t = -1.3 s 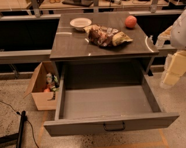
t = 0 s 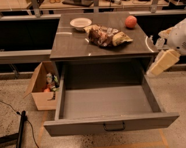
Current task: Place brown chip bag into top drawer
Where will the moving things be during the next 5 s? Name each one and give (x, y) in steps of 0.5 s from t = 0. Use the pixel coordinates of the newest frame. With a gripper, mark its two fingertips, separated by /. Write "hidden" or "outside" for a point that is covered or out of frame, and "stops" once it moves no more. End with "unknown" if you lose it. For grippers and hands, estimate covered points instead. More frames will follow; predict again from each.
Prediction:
brown chip bag: (106, 36) (106, 36) (106, 36) (106, 36) (106, 36) (106, 36) (106, 36) (106, 36) (106, 36) (105, 36) (107, 39)
robot gripper: (150, 74)/(160, 34) (138, 64)/(156, 31) (134, 59)/(155, 30) (130, 57)/(153, 29) (122, 53)/(146, 28) (115, 49)/(140, 27) (110, 46)/(133, 28) (106, 45)/(127, 30) (108, 42)/(121, 32) (111, 40)/(117, 34) (117, 40)/(120, 35)

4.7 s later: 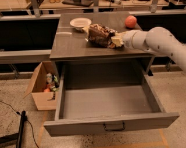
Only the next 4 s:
brown chip bag: (105, 36) (109, 41) (107, 51) (103, 62) (101, 69) (99, 75) (112, 92) (125, 106) (125, 106)
robot gripper: (112, 39)/(116, 34) (119, 40)/(122, 35) (119, 46)/(122, 41) (115, 54)/(118, 49) (112, 59)/(115, 54) (110, 65)/(113, 60) (104, 75)/(113, 63) (104, 80)/(121, 59) (112, 73)/(137, 49)

